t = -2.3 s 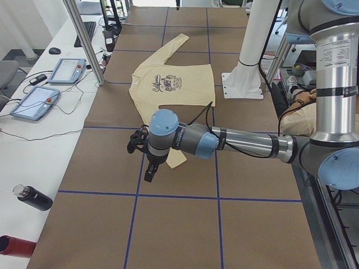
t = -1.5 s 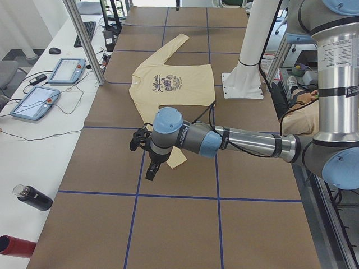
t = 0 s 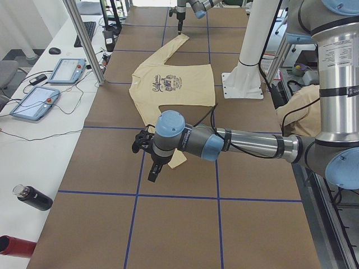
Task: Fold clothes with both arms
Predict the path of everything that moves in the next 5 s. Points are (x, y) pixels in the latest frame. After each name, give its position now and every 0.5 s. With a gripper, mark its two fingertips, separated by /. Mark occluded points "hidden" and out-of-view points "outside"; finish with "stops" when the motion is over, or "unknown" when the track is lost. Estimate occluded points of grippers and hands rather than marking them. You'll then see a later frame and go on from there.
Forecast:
robot's right gripper: (180, 35)/(181, 31) (182, 35)/(183, 31) (181, 35)/(182, 32) (181, 35)/(182, 32) (181, 35)/(182, 33) (182, 35)/(182, 34) (181, 34)/(181, 34) (176, 34)/(177, 34) (162, 37)/(162, 37) (149, 50)/(149, 50) (144, 62)/(144, 62)

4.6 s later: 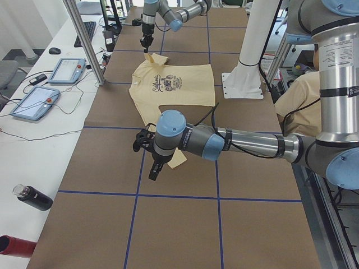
robot's left gripper: (154, 177)/(162, 159) (154, 177)/(163, 159) (154, 177)/(163, 159) (154, 177)/(163, 159) (155, 175)/(164, 157) (154, 170)/(162, 152) (156, 167)/(163, 150) (165, 169)/(170, 155) (167, 170)/(171, 158) (168, 169)/(172, 160) (170, 169)/(172, 161)
robot's right gripper: (146, 53)/(146, 53) (145, 65)/(145, 65) (150, 76)/(150, 76) (151, 83)/(151, 83) (147, 89)/(148, 86) (145, 85)/(150, 81) (155, 70)/(161, 65) (162, 57)/(167, 54) (164, 55)/(169, 52) stops

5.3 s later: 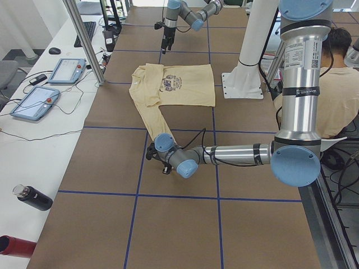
yellow long-sleeve printed shirt: (168, 94) (168, 94) (168, 94) (168, 94) (168, 93) (168, 92) (168, 90) (169, 88) (170, 86) stops
robot's left gripper: (170, 170)/(173, 163) (170, 170)/(173, 164) (171, 170)/(173, 164) (171, 169)/(173, 164) (172, 166)/(172, 166) (170, 144)/(170, 144) (157, 103)/(157, 103) (155, 69)/(155, 69) (154, 53)/(154, 53) (154, 50)/(154, 50) (158, 52)/(158, 52)
robot's right gripper: (164, 54)/(169, 51) (164, 54)/(169, 51) (164, 54)/(169, 51) (164, 54)/(169, 51) (164, 54)/(169, 50) (164, 45)/(169, 42) (165, 37)/(169, 34) (166, 35)/(169, 31) stops

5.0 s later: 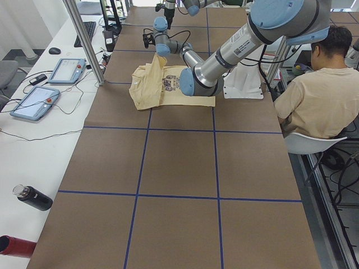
robot's left gripper: (158, 52)/(158, 52) (161, 54)/(161, 53) (163, 56)/(161, 47) (169, 66)/(168, 56) (170, 76)/(169, 65) stops
robot's right gripper: (166, 34)/(169, 30) (166, 34)/(169, 30) (167, 36)/(170, 32) (176, 52)/(182, 48) (195, 63)/(201, 60) (201, 65)/(207, 62) (204, 66)/(209, 63) (205, 66)/(211, 63) (207, 67)/(211, 64) (208, 66)/(210, 65) (209, 64)/(209, 64)

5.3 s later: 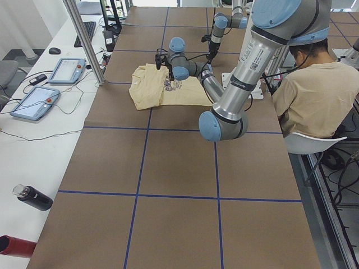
robot's left gripper: (170, 80)/(169, 69) (187, 92)/(185, 83) (205, 104)/(202, 96) (212, 106)/(209, 99) (215, 107)/(212, 101) (214, 107)/(212, 102) (214, 106)/(213, 103) (214, 105)/(213, 105) (215, 107)/(213, 103) (215, 107)/(214, 104) (216, 105)/(216, 105)

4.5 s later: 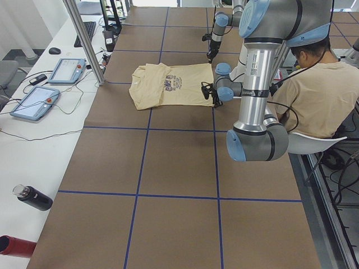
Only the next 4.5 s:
yellow long-sleeve printed shirt: (171, 86) (171, 86) (174, 85) (173, 85) (172, 85) (170, 85) (165, 85) (161, 86) stops
robot's left gripper: (215, 107)/(214, 104) (216, 105)/(216, 105) (219, 101)/(219, 101) (224, 94)/(224, 94) (221, 90)/(220, 90) (194, 85)/(194, 85) (172, 89)/(172, 89) (159, 89)/(159, 89) (147, 97)/(147, 97) (143, 100)/(143, 100)
robot's right gripper: (210, 63)/(210, 63) (210, 63)/(210, 63) (211, 60)/(211, 60) (216, 54)/(216, 54) (213, 53)/(213, 53) (189, 51)/(189, 51) (168, 49)/(168, 49) (156, 51)/(156, 51) (150, 57)/(150, 57) (147, 63)/(147, 63)

